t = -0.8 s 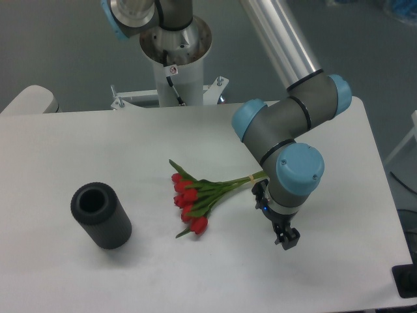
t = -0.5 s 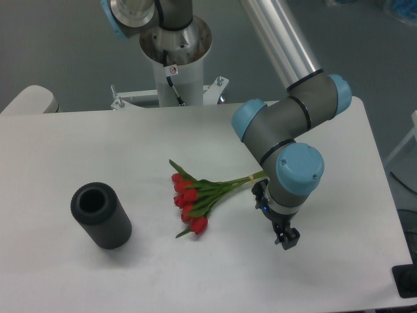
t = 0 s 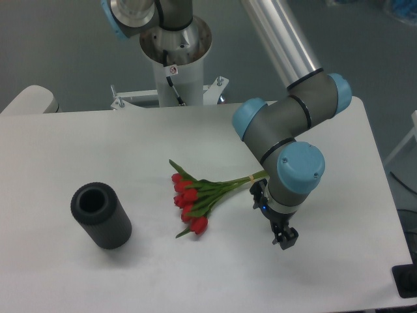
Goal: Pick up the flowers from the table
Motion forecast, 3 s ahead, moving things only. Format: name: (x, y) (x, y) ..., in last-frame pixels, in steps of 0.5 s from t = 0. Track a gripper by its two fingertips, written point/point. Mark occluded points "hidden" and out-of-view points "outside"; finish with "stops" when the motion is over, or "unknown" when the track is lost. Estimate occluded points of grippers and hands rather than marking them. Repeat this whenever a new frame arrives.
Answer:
bouquet of red tulips: (214, 192) (214, 192) (214, 192) (214, 192) (214, 192) (223, 205) (234, 222)
gripper: (277, 241)/(259, 209) (264, 223)/(247, 191) (244, 201)/(229, 171) (239, 197)/(224, 169) (230, 186)/(230, 185) (242, 195)/(242, 195) (255, 208)/(255, 208)

